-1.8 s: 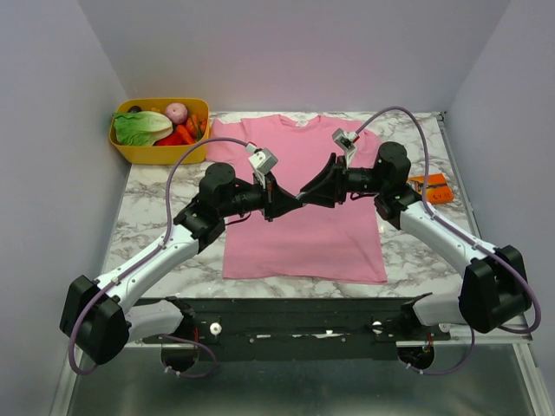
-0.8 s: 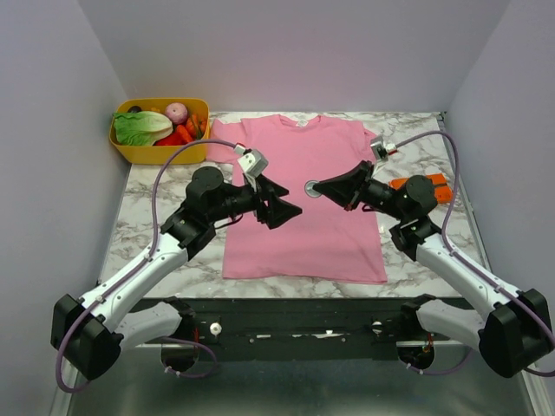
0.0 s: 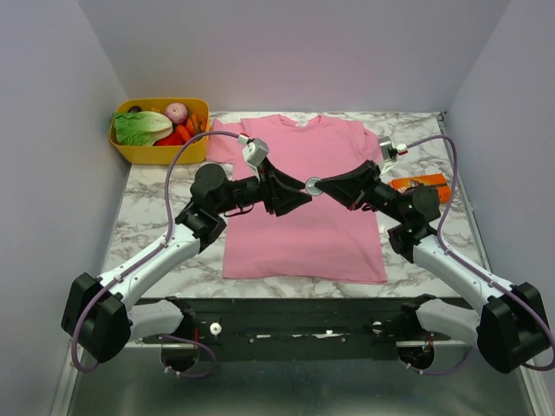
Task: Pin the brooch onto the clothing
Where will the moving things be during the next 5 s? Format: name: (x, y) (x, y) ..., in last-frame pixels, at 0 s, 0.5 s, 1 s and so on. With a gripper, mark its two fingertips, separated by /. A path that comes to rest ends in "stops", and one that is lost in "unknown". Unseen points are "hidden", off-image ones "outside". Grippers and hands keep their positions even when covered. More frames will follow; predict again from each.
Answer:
robot's left gripper: (307, 185)/(312, 196) (310, 189)/(313, 195) (313, 192)/(313, 192) (312, 193)/(312, 193) (311, 194)/(311, 194) (311, 194)/(311, 194) (311, 194)/(311, 194) (310, 195)/(310, 195) (308, 197)/(308, 197) (308, 198)/(308, 198) (310, 194)/(310, 194)
robot's right gripper: (317, 181)/(317, 181) (317, 181)/(317, 181) (316, 182)/(316, 181) (314, 179)/(317, 166) (309, 191)/(313, 178) (312, 190)/(315, 181) (314, 190)/(317, 183) (315, 187)/(315, 185) (314, 188)/(314, 188) (314, 189)/(315, 188) (317, 185)/(317, 185)

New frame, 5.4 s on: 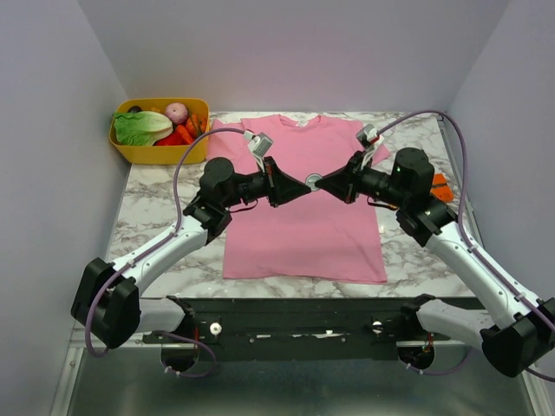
round brooch: (314, 181) (312, 183) (311, 185) (313, 187) (313, 188) (310, 192) (307, 193) (308, 192) (308, 194) (309, 196) (305, 198)
robot's left gripper: (313, 189)/(313, 189) (310, 191)/(310, 191) (310, 193)/(310, 193) (311, 194)/(311, 194) (309, 195)/(309, 195) (306, 198)/(306, 198) (304, 197)/(305, 198) (306, 197)/(306, 197) (306, 197)/(306, 197) (305, 200)/(305, 200) (301, 203)/(301, 203)
robot's right gripper: (318, 180)/(319, 179) (317, 182)/(318, 182) (316, 187)/(331, 174) (323, 189)/(346, 171) (315, 198)/(331, 175) (309, 190)/(311, 186) (309, 190)/(309, 190) (310, 190)/(310, 189) (307, 192)/(308, 187) (306, 198)/(310, 183) (308, 198)/(311, 183)

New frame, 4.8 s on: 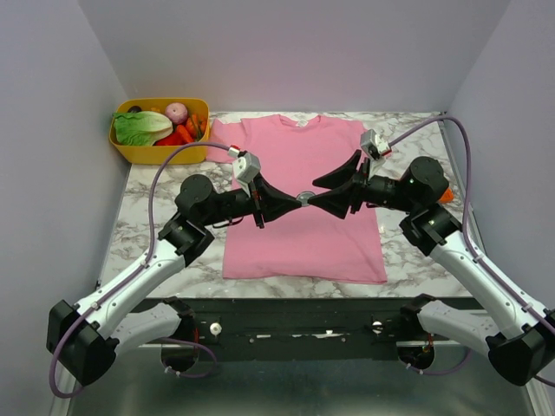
round brooch: (306, 198) (304, 198) (303, 197) (302, 195) (302, 192) (301, 193) (302, 192) (302, 193) (294, 184) (286, 178) (279, 165)
robot's left gripper: (302, 203)/(302, 203) (300, 203)/(300, 203) (300, 203)/(300, 203) (300, 199)/(300, 199) (301, 197)/(301, 197) (299, 199)/(299, 199) (300, 199)/(300, 199) (299, 200)/(299, 200) (291, 190)/(291, 190) (284, 185)/(284, 185) (277, 172)/(277, 172)
robot's right gripper: (309, 198)/(313, 181) (306, 199)/(307, 190) (304, 197)/(304, 196) (304, 193)/(304, 192) (305, 191)/(305, 190) (301, 195)/(302, 194) (298, 198)/(305, 187) (301, 198)/(315, 180) (311, 197)/(329, 177) (311, 191)/(331, 172) (306, 187)/(327, 172)

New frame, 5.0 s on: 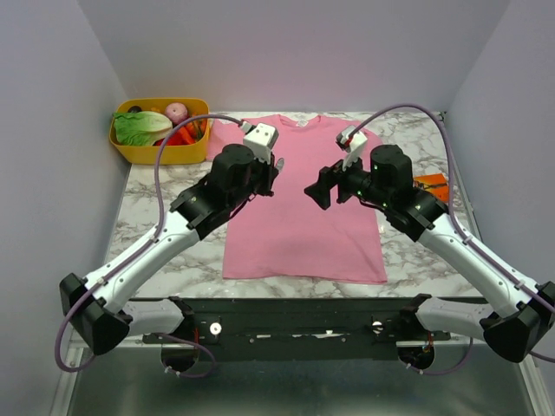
robot's left gripper: (278, 171)/(278, 171) (271, 172)/(271, 172) (273, 167)/(273, 167) (266, 161)/(266, 161) (271, 149)/(271, 149) (264, 157)/(264, 157) (260, 157)/(260, 157) (259, 153)/(259, 153) (249, 141)/(249, 141) (240, 153)/(240, 153) (240, 155)/(240, 155)
robot's right gripper: (306, 189)/(327, 172) (316, 177)/(340, 168) (338, 183)/(359, 183) (342, 183)/(362, 183) (341, 184)/(361, 185) (340, 186)/(360, 187) (339, 189)/(359, 194) (338, 190)/(358, 195) (305, 213)/(318, 210) (299, 244)/(299, 244) (295, 253)/(295, 253)

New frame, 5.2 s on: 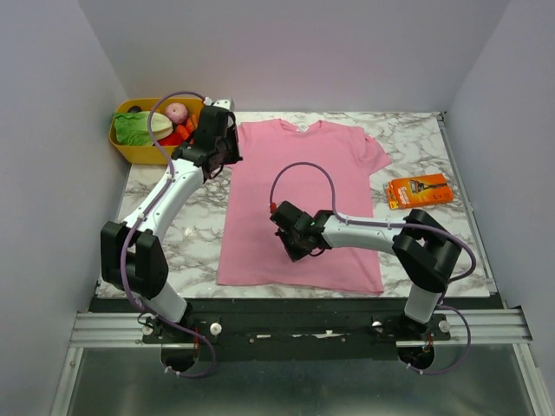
pink T-shirt: (301, 205) (302, 210) (305, 215) stops
robot's left gripper: (237, 153)/(237, 153) (236, 154)/(236, 154) (238, 160)/(238, 160) (241, 162)/(241, 162) (261, 156)/(261, 156) (259, 165)/(259, 165) (260, 166)/(260, 166) (262, 165)/(262, 165) (263, 172)/(263, 172) (272, 176)/(272, 176) (278, 172)/(278, 172)
robot's right gripper: (293, 258)/(293, 258) (296, 265)/(296, 265) (296, 271)/(296, 271) (306, 252)/(306, 252) (325, 213)/(325, 213) (340, 209)/(340, 209) (344, 208)/(344, 208) (343, 209)/(343, 209) (342, 214)/(342, 214) stops

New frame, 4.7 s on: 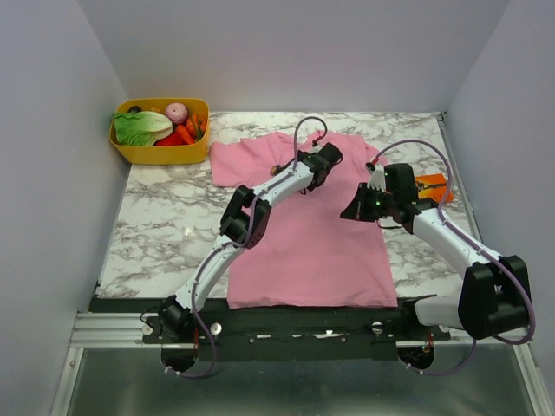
round brooch: (276, 170) hidden hidden hidden (279, 157) (280, 154) (281, 149) (283, 148) (285, 147) stops
robot's left gripper: (276, 174)/(276, 174) (278, 170)/(278, 170) (273, 167)/(273, 167) (277, 164)/(277, 164) (278, 161)/(278, 161) (279, 157)/(279, 157) (281, 153)/(281, 153) (282, 151)/(282, 151) (284, 150)/(284, 150) stops
robot's right gripper: (342, 215)/(342, 215) (341, 217)/(341, 217) (328, 206)/(333, 206) (312, 189)/(324, 191) (304, 170)/(315, 172) (298, 166)/(308, 167) (282, 163)/(292, 163) (285, 164)/(287, 164) (283, 163)/(284, 163) (285, 162)/(286, 162) (284, 169)/(293, 168)

